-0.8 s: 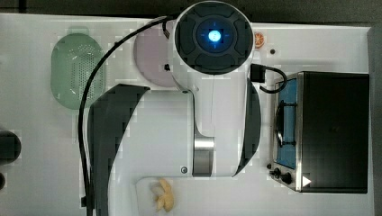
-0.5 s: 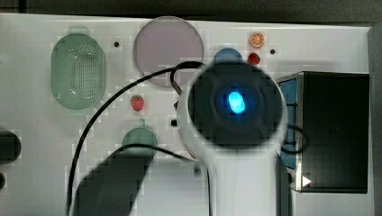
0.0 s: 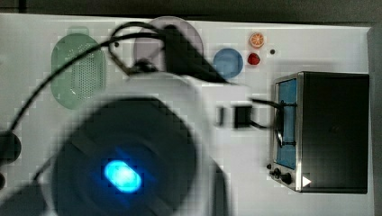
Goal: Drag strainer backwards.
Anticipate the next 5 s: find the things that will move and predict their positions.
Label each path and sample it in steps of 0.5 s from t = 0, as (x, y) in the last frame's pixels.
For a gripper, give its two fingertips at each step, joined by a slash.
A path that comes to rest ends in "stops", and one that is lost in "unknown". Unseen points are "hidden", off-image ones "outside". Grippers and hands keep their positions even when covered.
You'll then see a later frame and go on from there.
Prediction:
green oval strainer: (78, 71) (78, 71) (78, 71) (78, 71) (77, 75) (76, 78) (75, 83) (76, 92) (77, 105) (77, 120) (77, 134)
gripper: (188, 110)/(152, 75) (104, 100)/(78, 76) (87, 108)/(75, 83) (78, 93)/(74, 68) (89, 96)/(90, 72) (83, 106)/(84, 83) (81, 111)/(82, 88) (80, 120)/(81, 97) (80, 136)/(81, 112) (76, 151)/(76, 128) (72, 162)/(71, 138)

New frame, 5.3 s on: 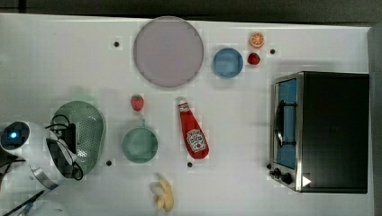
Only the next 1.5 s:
green oval strainer: (77, 140) (76, 145) (75, 150) (74, 153)
gripper: (72, 167)/(72, 143) (70, 178)/(70, 154) (61, 176)/(58, 151) (71, 144)/(65, 114)

